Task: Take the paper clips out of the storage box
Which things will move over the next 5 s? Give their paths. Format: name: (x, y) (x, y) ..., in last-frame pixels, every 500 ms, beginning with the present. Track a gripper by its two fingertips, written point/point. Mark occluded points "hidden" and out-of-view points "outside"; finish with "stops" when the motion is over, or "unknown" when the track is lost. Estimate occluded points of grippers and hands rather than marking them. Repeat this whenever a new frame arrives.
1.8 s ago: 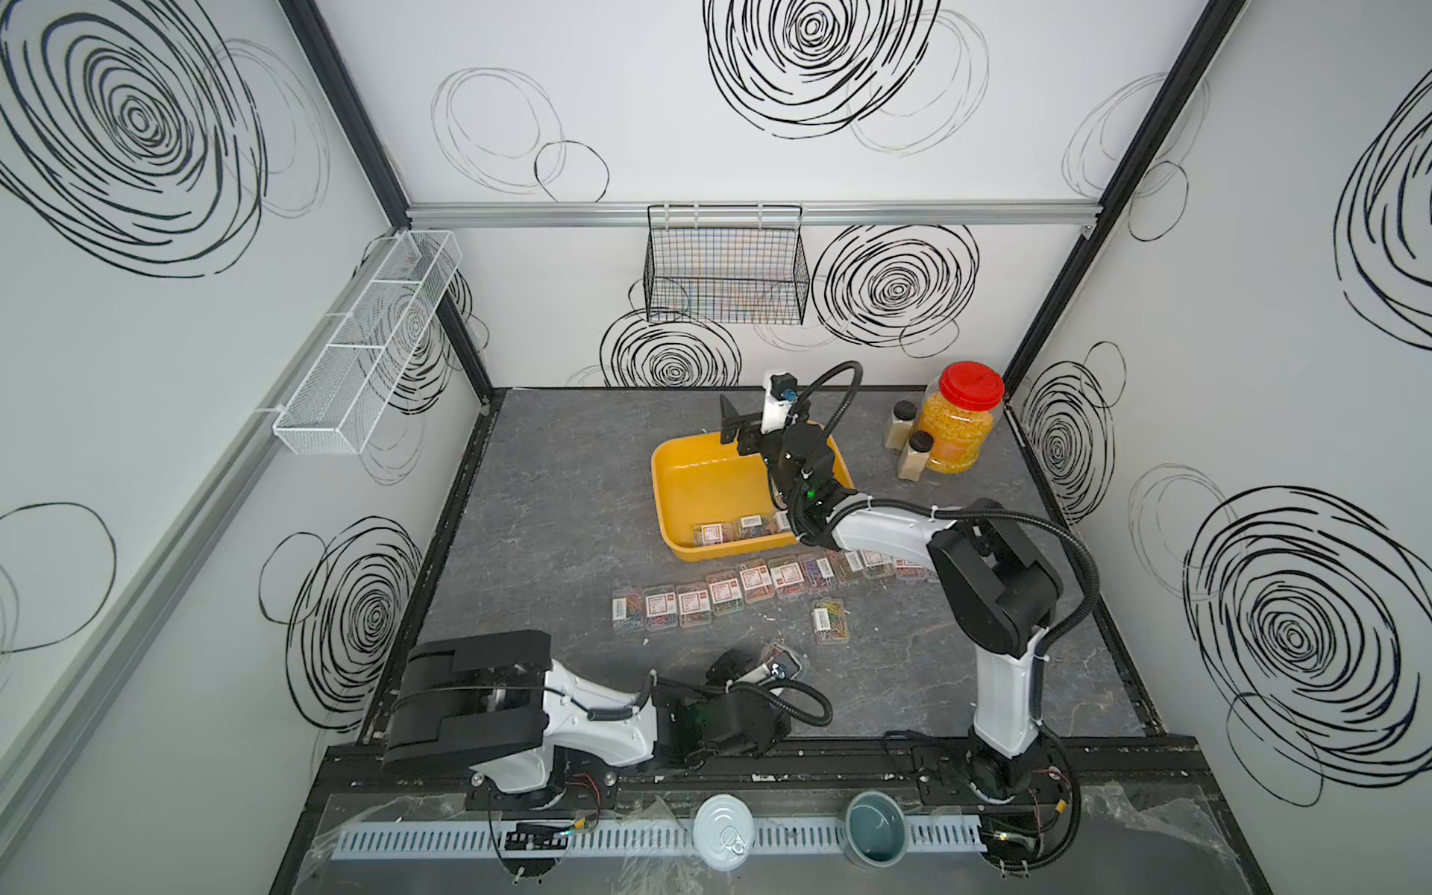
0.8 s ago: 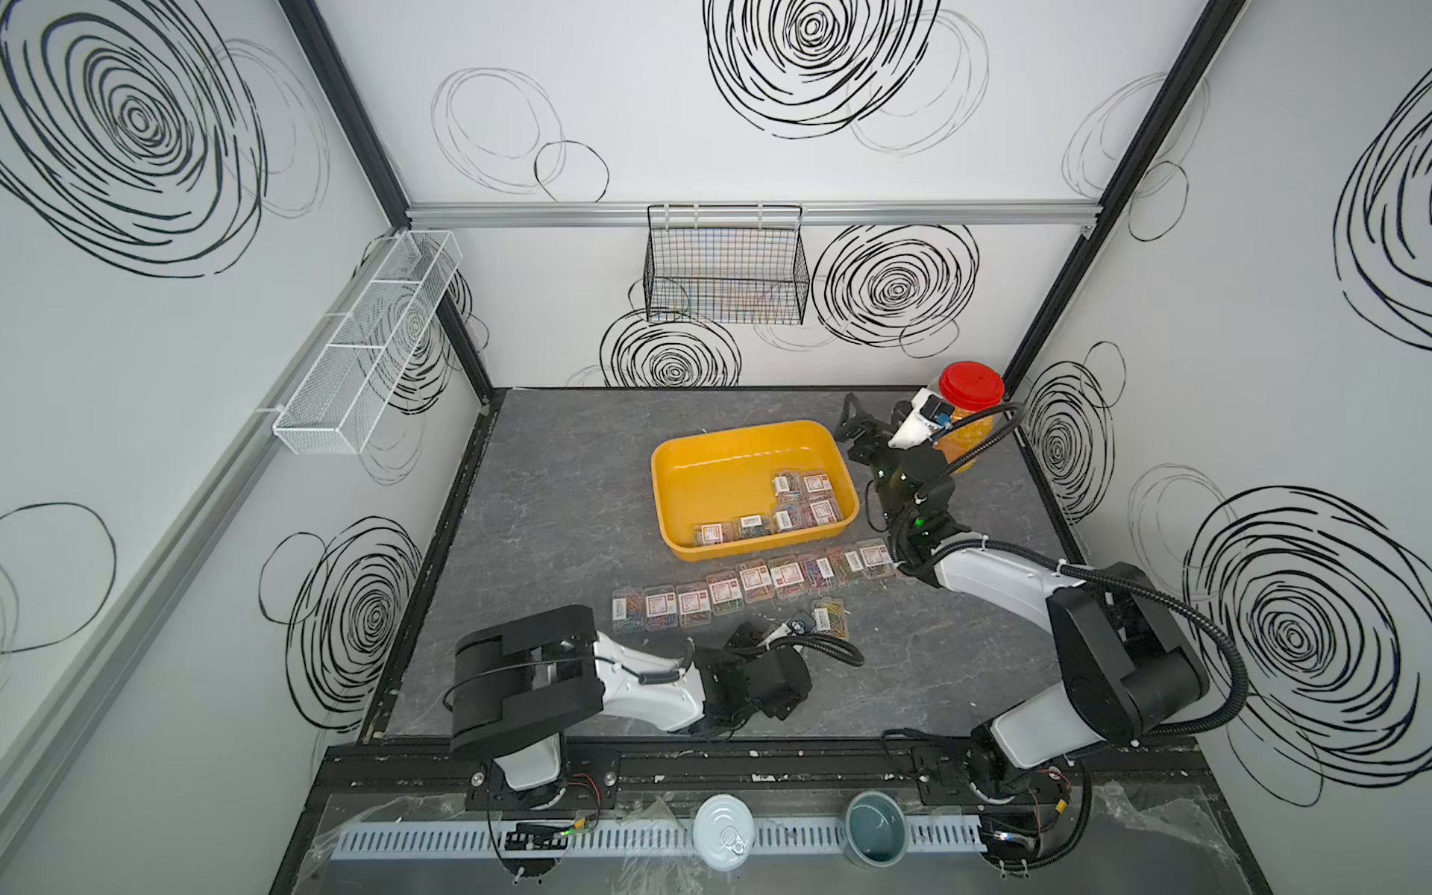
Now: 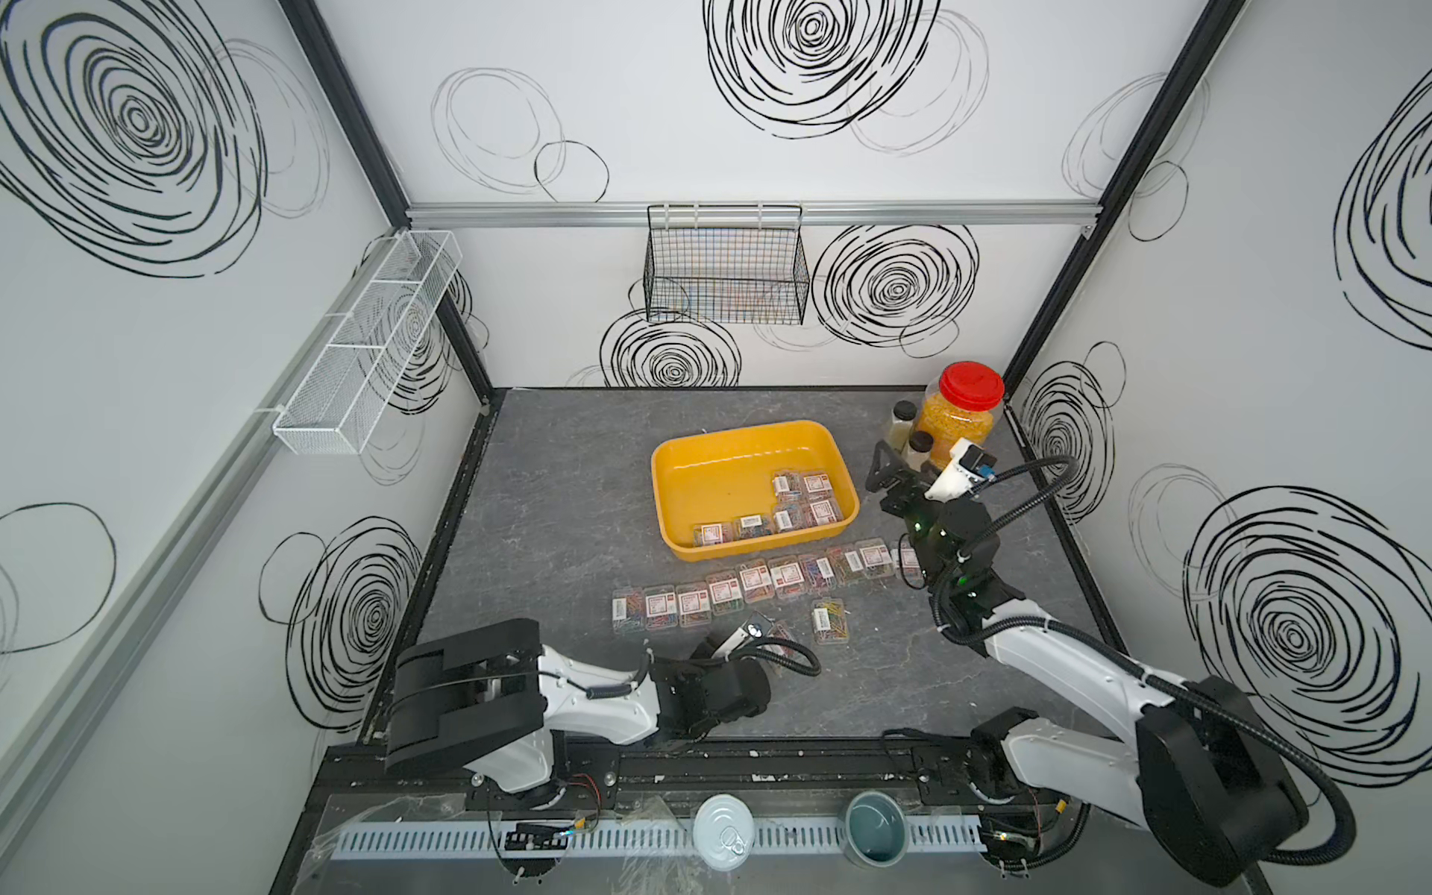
left gripper: (725, 631)/(754, 638) (738, 624)/(767, 630) (751, 616)/(780, 623) (714, 603)/(747, 603) (641, 579)/(678, 574) (570, 533)/(605, 546) (550, 544)/(586, 559) (515, 577)/(550, 568) stops
right gripper: (882, 443)/(868, 486) (885, 459)/(873, 502) (889, 475)/(878, 519) (863, 480)/(854, 525) (819, 479)/(814, 522) (784, 481)/(783, 516) (761, 487)/(763, 520) (761, 470)/(763, 503) stops

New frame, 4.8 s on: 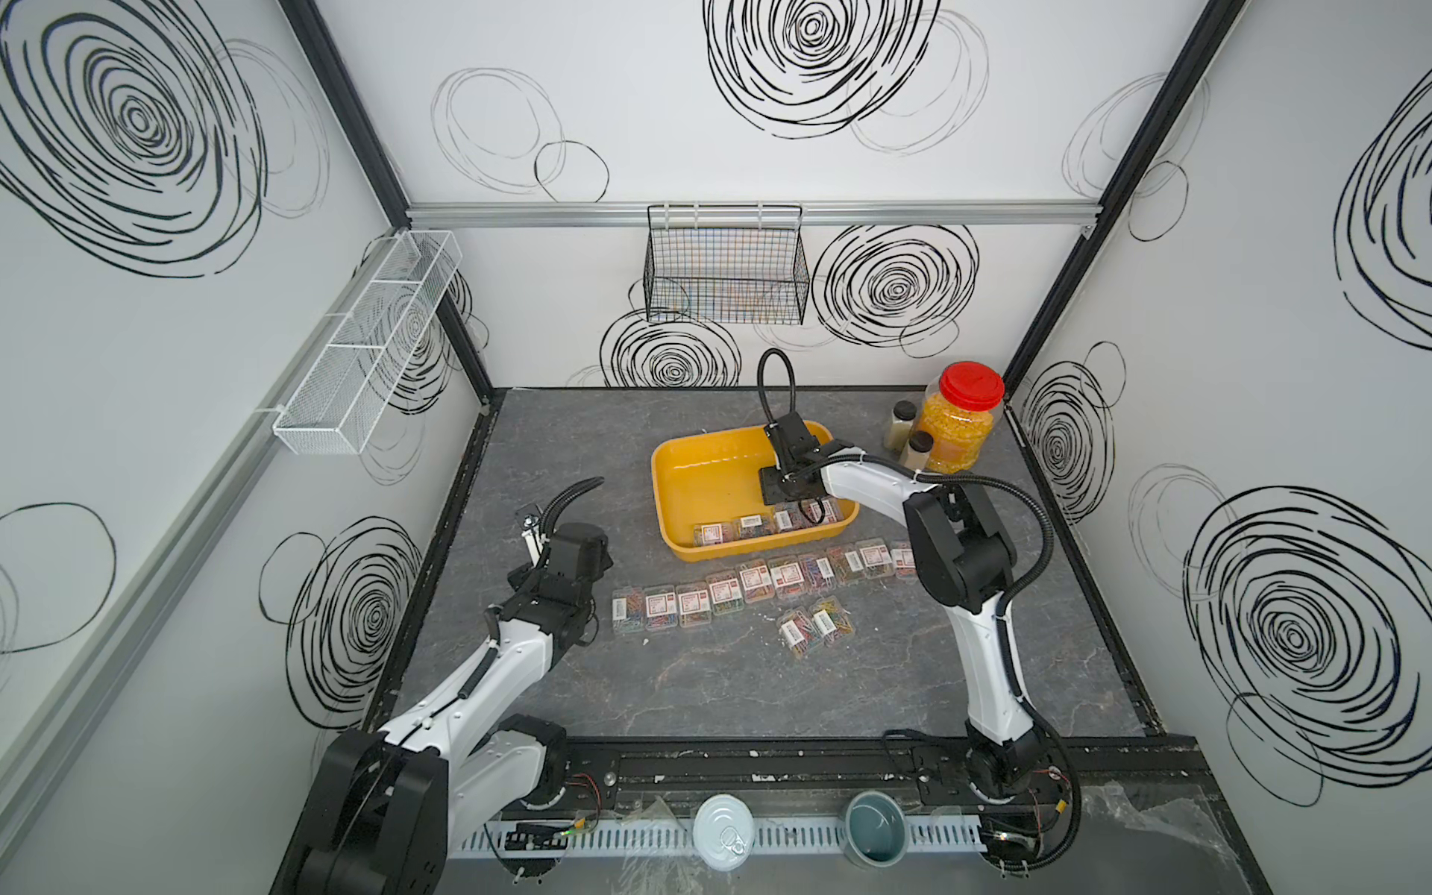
right gripper: (761, 470)/(765, 501) (759, 470)/(763, 501) (756, 468)/(761, 499) (792, 507)/(797, 541) (828, 547)/(834, 584) (864, 586)/(870, 626) (860, 594)/(865, 633) (857, 602)/(860, 640) (859, 600)/(861, 638) (872, 589)/(874, 625) (884, 591)/(886, 627)

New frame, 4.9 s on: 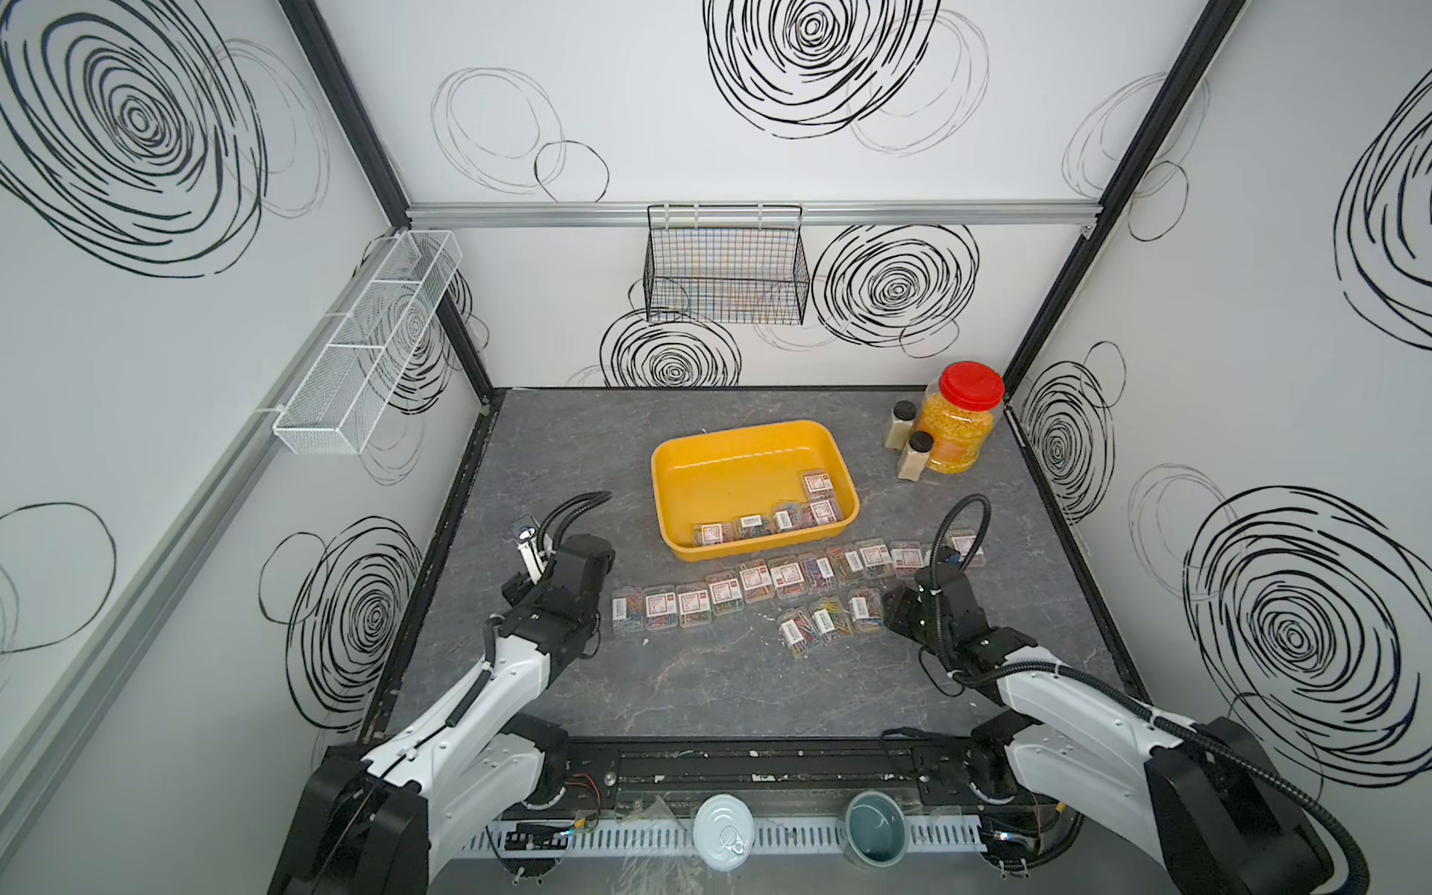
right gripper: (886, 591)/(888, 626) (875, 593)/(877, 629) (875, 569)/(875, 605) (875, 545)/(874, 581) (882, 524)/(879, 559) (835, 461)/(835, 497) (801, 459)/(801, 492) (799, 456)/(801, 490) (793, 462)/(795, 496) (790, 461)/(792, 495) (783, 456)/(785, 489)

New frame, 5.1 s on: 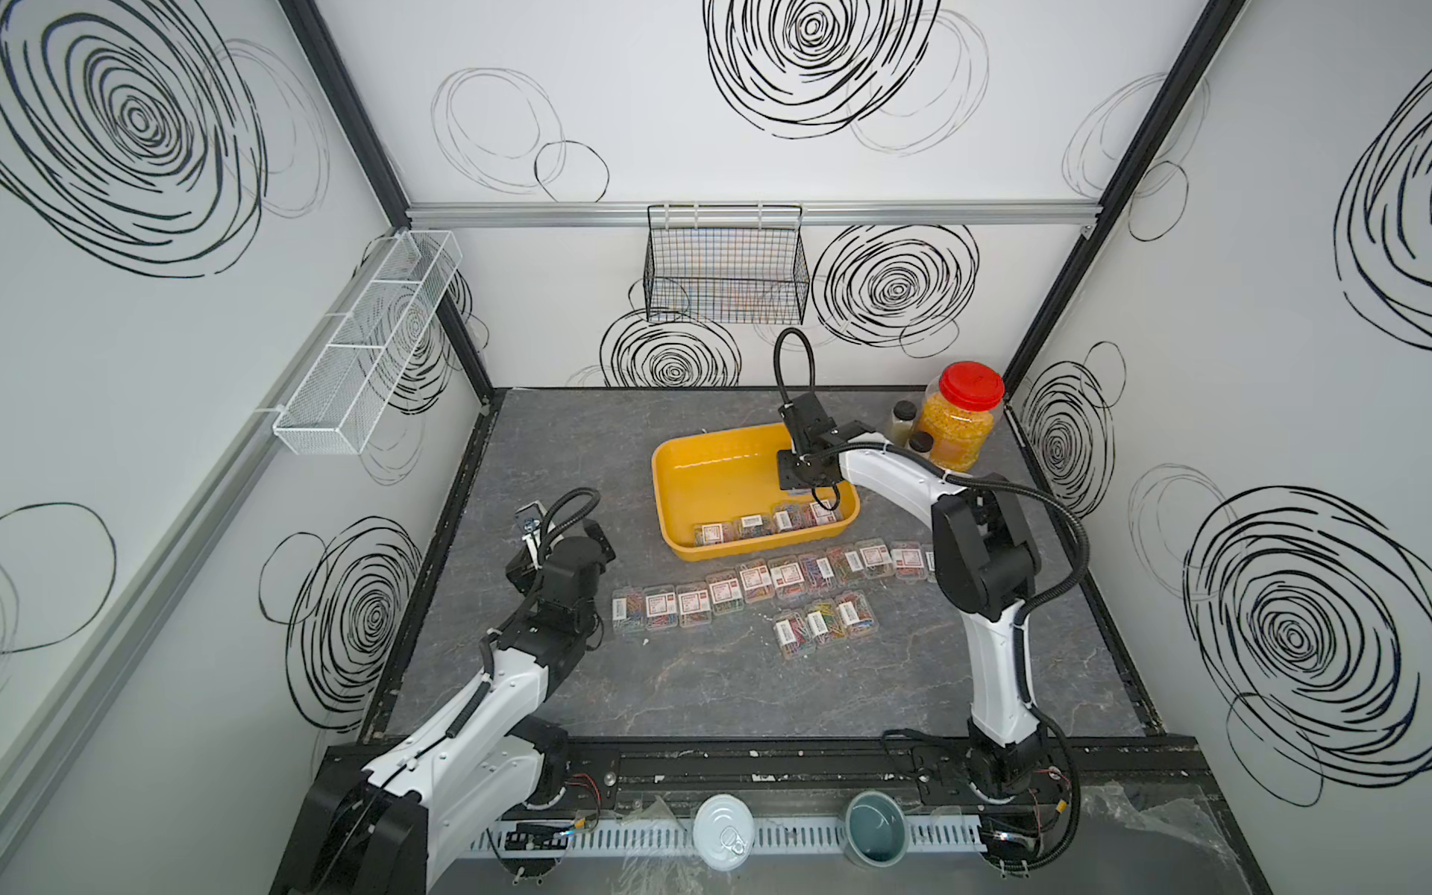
right gripper: (781, 454)/(783, 488) (823, 509)/(824, 543) (868, 568)/(868, 602) (881, 586)/(878, 619) (883, 591)/(880, 625) (886, 593)/(881, 626) (887, 590)/(880, 623) (886, 585)/(880, 618) (878, 578)/(874, 612) (874, 574)/(872, 608) (874, 567)/(872, 601)

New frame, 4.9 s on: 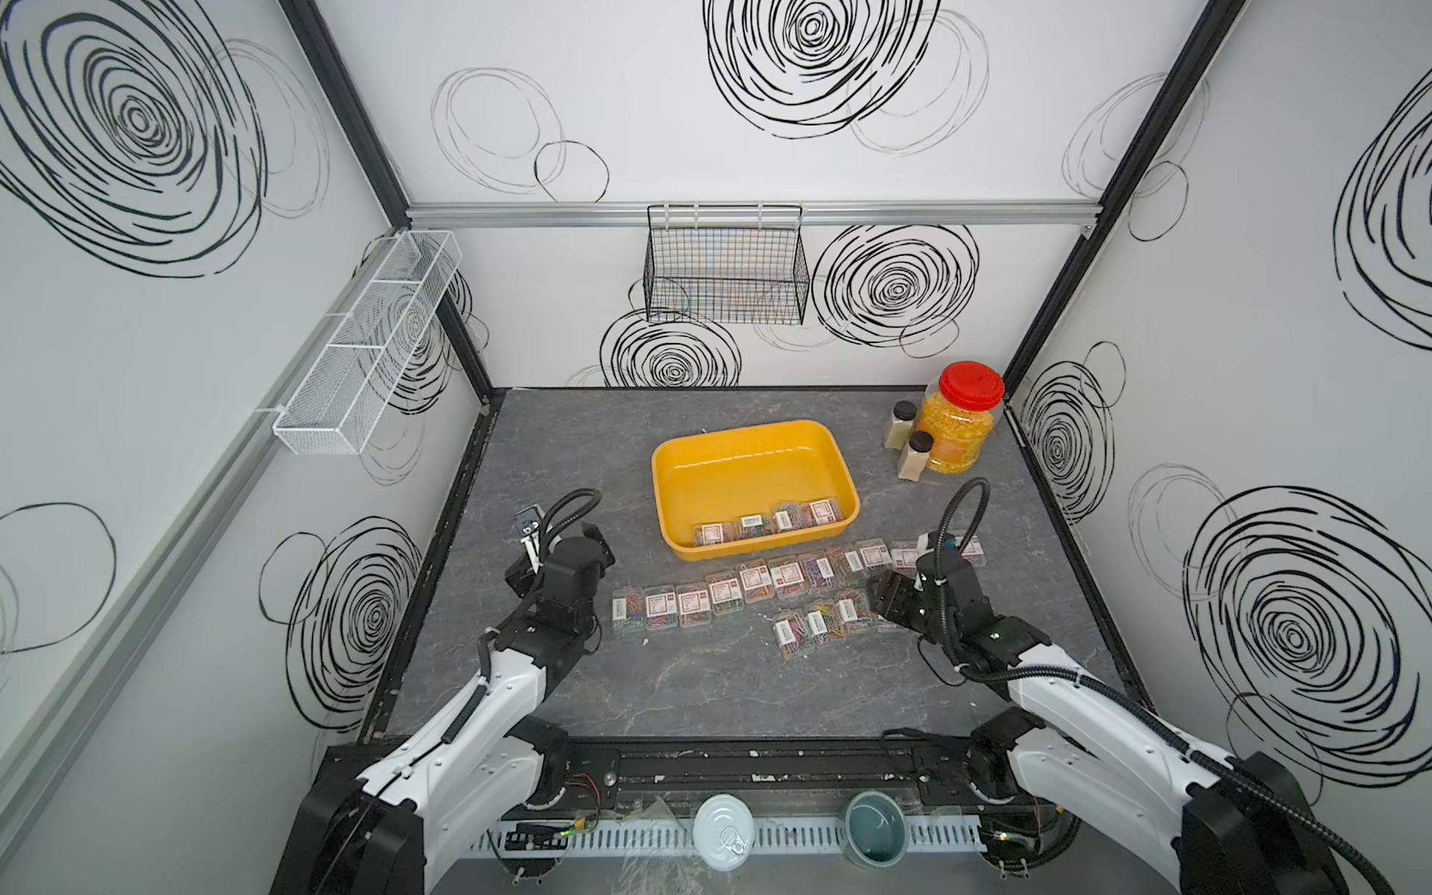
left gripper: (508, 571)/(544, 555) (515, 568)/(550, 553) (519, 568)/(555, 553) (529, 558)/(565, 548) (529, 556)/(565, 546) (524, 551)/(558, 543) (568, 510)/(595, 528) (620, 477)/(638, 516) (679, 483)/(689, 518) (697, 491)/(703, 526) (678, 478)/(684, 514)
right gripper: (873, 573)/(870, 606) (879, 541)/(879, 577) (832, 508)/(832, 546) (794, 460)/(792, 497) (796, 471)/(795, 504) (798, 466)/(796, 500) (785, 469)/(783, 504) (781, 464)/(777, 499) (804, 451)/(796, 486) (810, 469)/(804, 504) (811, 467)/(810, 500)

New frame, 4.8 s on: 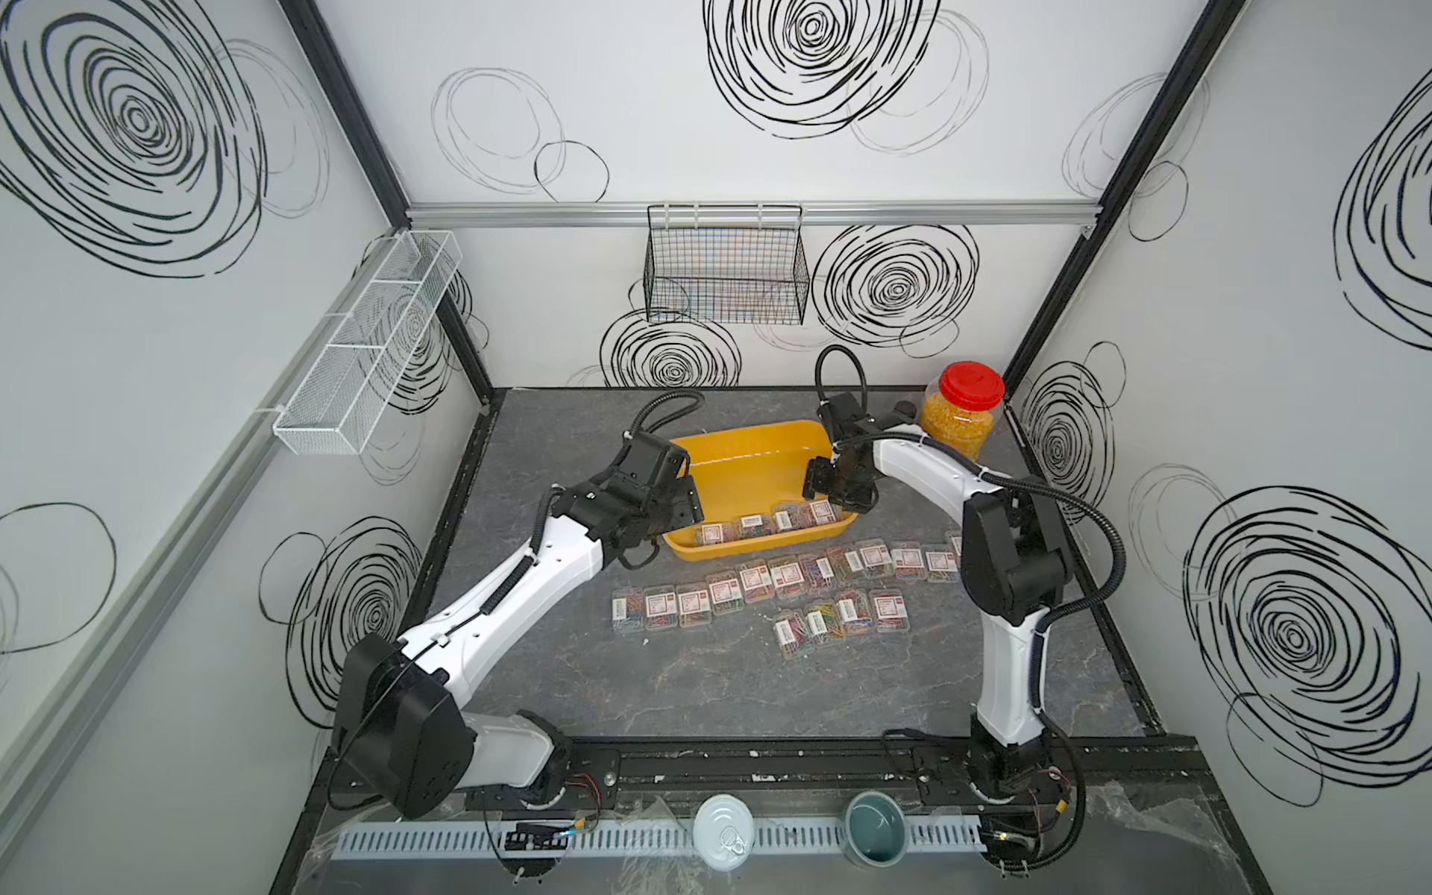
clear case of paper clips: (823, 512) (822, 512) (821, 513) (821, 516) (814, 503) (810, 498) (817, 476) (829, 471) (867, 524) (906, 576) (926, 604)
left gripper: (689, 486)/(696, 521) (657, 464)/(661, 500) (629, 445)/(631, 481) (628, 443)/(633, 479) (623, 443)/(628, 479) (615, 450)/(626, 485) (644, 450)/(652, 484) (666, 450)/(672, 483) (671, 450)/(678, 482) stops
right gripper: (814, 463)/(805, 497) (804, 474)/(820, 506) (795, 484)/(833, 515) (798, 489)/(837, 523) (794, 481)/(832, 514) (793, 484)/(830, 506) (800, 466)/(835, 479) (813, 462)/(847, 469) (851, 510)/(888, 522) (888, 558)/(929, 576) (908, 584)/(951, 604)

